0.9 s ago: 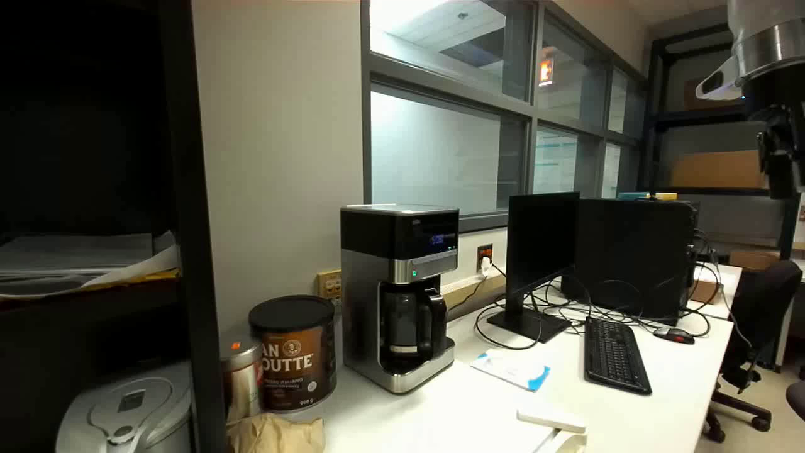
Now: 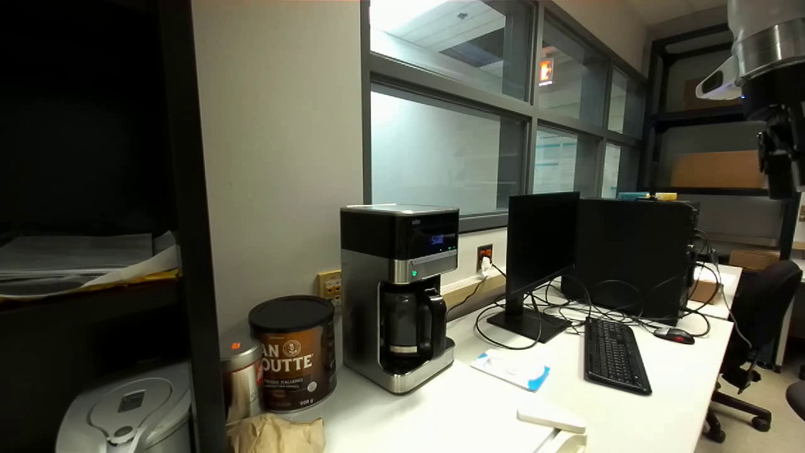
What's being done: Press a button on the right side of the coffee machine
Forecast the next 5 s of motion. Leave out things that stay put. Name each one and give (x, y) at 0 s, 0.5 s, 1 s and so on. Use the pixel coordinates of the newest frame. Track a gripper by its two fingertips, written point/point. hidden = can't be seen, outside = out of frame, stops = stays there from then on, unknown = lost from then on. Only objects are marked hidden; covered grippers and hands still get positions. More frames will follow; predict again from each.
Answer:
gripper: (783, 199)/outside (783, 199)/outside (752, 208)/(771, 205) (668, 229)/(681, 239) (599, 244)/(603, 250) (548, 250)/(548, 250) (516, 236)/(516, 236) (488, 248)/(488, 248) (464, 259)/(464, 259) (450, 259)/(450, 259) (448, 260)/(448, 260)

